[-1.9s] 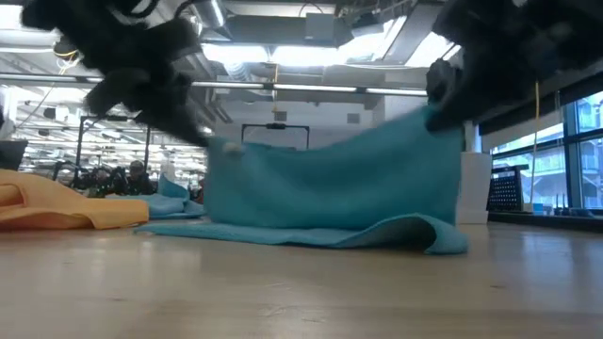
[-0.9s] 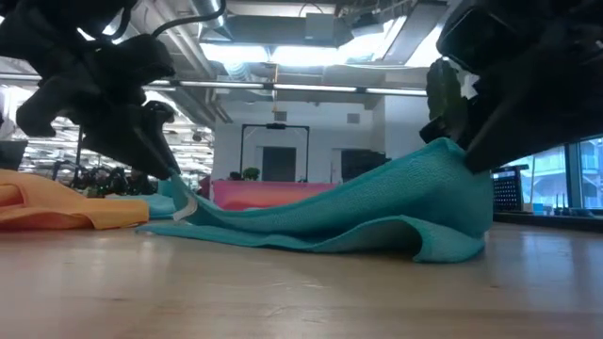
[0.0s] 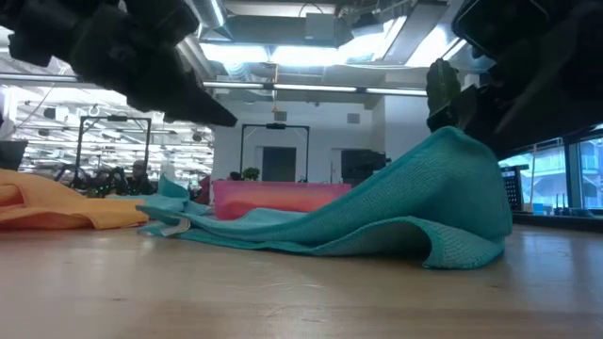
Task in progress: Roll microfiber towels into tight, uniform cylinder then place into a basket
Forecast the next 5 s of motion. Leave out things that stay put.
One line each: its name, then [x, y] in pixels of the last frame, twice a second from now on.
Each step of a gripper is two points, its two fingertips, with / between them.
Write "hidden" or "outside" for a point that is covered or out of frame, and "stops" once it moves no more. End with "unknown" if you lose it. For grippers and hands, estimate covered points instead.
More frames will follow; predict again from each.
teal microfiber towel: [358, 217] [358, 218] [356, 224] [353, 229] [352, 232] stops
robot's left gripper: [235, 122]/[230, 119] [265, 159]/[265, 157] [264, 184]/[264, 184] [260, 193]/[262, 192] [255, 201]/[257, 202] [247, 213]/[248, 214] [237, 224]/[240, 226] [264, 132]/[264, 126] [230, 185]/[230, 183] [222, 232]/[226, 232] [257, 208]/[261, 210]
robot's right gripper: [506, 142]/[453, 165] [505, 146]/[450, 171] [560, 80]/[441, 145] [500, 112]/[411, 141] [407, 211]/[402, 210] [421, 263]/[421, 263] [573, 276]/[569, 275] [505, 128]/[502, 128] [446, 203]/[446, 203] [494, 231]/[494, 231] [558, 208]/[557, 208]

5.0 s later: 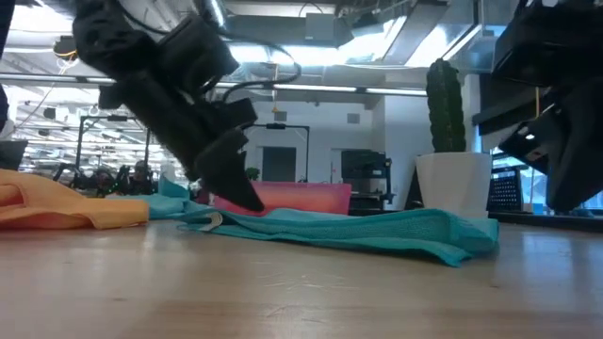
teal microfiber towel: [349, 233] [349, 233] [353, 235] [350, 242] [347, 245] [347, 245] [347, 245] [347, 245] [349, 244] [356, 241] [361, 239]
robot's left gripper: [257, 208]/[261, 210] [256, 194]/[257, 196] [222, 219]/[224, 222] [255, 205]/[258, 207] [274, 179]/[270, 179] [234, 135]/[216, 139] [230, 109]/[196, 122] [221, 215]/[149, 268] [257, 197]/[196, 258] [260, 175]/[210, 233] [282, 153]/[241, 211]
robot's right gripper: [558, 208]/[557, 208] [481, 216]/[481, 216] [483, 237]/[482, 237] [495, 211]/[495, 212] [478, 101]/[475, 103] [495, 84]/[462, 107] [498, 78]/[458, 108] [490, 84]/[452, 111] stops

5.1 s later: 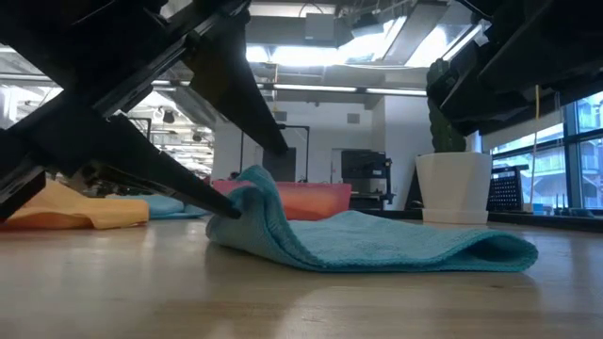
teal microfiber towel: [362, 238] [363, 238] [361, 240] [362, 240] [360, 240] [358, 239] [358, 239] [357, 239] [362, 234] [402, 211] [406, 197]
robot's left gripper: [283, 153]/[241, 211] [297, 134]/[261, 193] [280, 163]/[234, 221] [252, 195]/[239, 210] [248, 200]/[248, 200] [243, 209]/[243, 209] [251, 209]/[251, 209] [252, 209]/[251, 209] [246, 211]/[246, 211] [200, 210]/[200, 210] [228, 119]/[228, 119]
robot's right gripper: [489, 84]/[451, 112] [489, 84]/[451, 111] [489, 85]/[451, 111] [516, 128]/[470, 142] [563, 198]/[505, 184] [569, 256]/[483, 216] [534, 277]/[463, 229] [516, 275]/[462, 234] [503, 258]/[500, 256] outside [580, 160]/[579, 160]

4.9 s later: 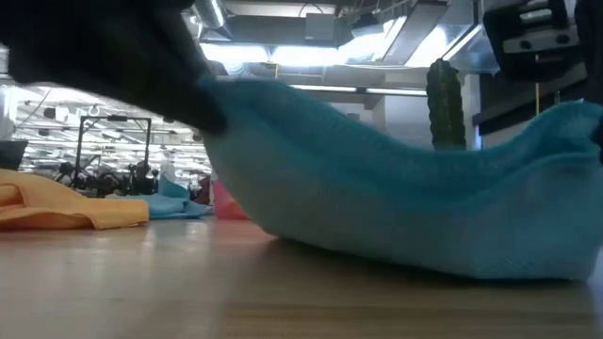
teal microfiber towel: [410, 196] [390, 201] [388, 212] [385, 213] [386, 217] [386, 223] stops
robot's left gripper: [226, 124]/[226, 124] [242, 148]/[242, 148] [289, 171]/[289, 171] [312, 164]/[312, 164] [312, 182]/[312, 182] [314, 181]/[313, 184] [322, 137]/[324, 142] [346, 186]/[349, 192] [344, 192]/[347, 197] [347, 186]/[351, 191] [347, 186]/[352, 191]
robot's right gripper: [586, 153]/[585, 153] [520, 149]/[520, 149] [464, 179]/[464, 179] [458, 187]/[458, 187] [461, 200]/[461, 200] [452, 196]/[454, 189] [448, 160]/[449, 158] [440, 193]/[440, 193] [437, 214]/[438, 214] [438, 174]/[438, 174] [451, 222]/[451, 222]

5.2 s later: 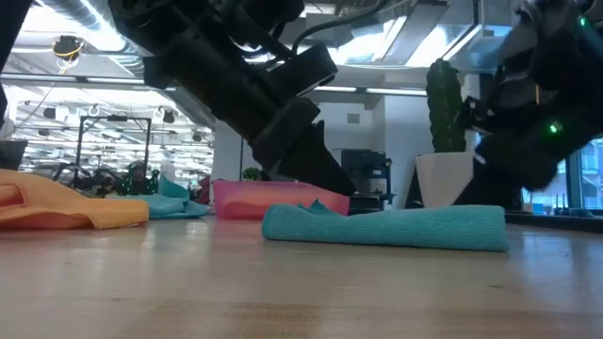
robot's left gripper: [347, 186]/[352, 191] [359, 171]/[364, 176] [366, 161]/[372, 164] [368, 158]/[373, 162] [371, 153]/[375, 158] [400, 103]/[408, 104] [330, 168]/[320, 188] [293, 201]/[272, 230] [298, 210]/[275, 245] [301, 208]/[279, 240] [296, 221]/[284, 238]
robot's right gripper: [448, 217]/[449, 217] [447, 169]/[447, 169] [483, 222]/[482, 222] [480, 182]/[479, 183] [471, 165]/[469, 166] [483, 138]/[466, 147] [564, 165]/[525, 172] [586, 211]/[518, 207] [572, 208]/[510, 203] [567, 207]/[507, 201] [556, 199]/[496, 187]

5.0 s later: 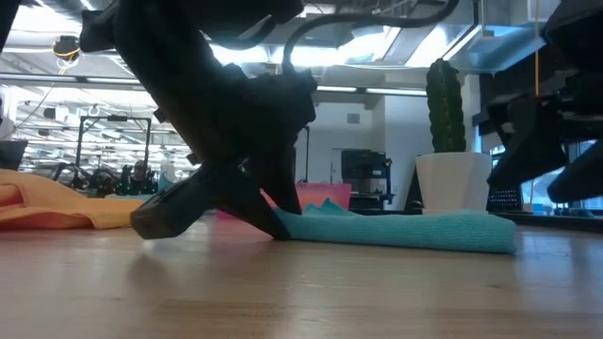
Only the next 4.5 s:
teal microfiber towel: [392, 230] [392, 230] [392, 230] [393, 230] [406, 231] [435, 226] [441, 228] [431, 228] [429, 225] [429, 241]
robot's left gripper: [296, 221]/[284, 238] [295, 226]/[288, 236] [296, 228]/[290, 237] [290, 236]/[289, 237] [270, 243]/[270, 243] [280, 220]/[280, 220] [300, 228]/[300, 228] [268, 224]/[268, 224] [265, 201]/[265, 201] [272, 245]/[271, 245]
robot's right gripper: [556, 199]/[496, 187] [522, 262]/[476, 226] [495, 260]/[469, 230] [494, 253]/[492, 251] [559, 251]/[557, 250] outside [581, 242]/[580, 243] outside outside outside

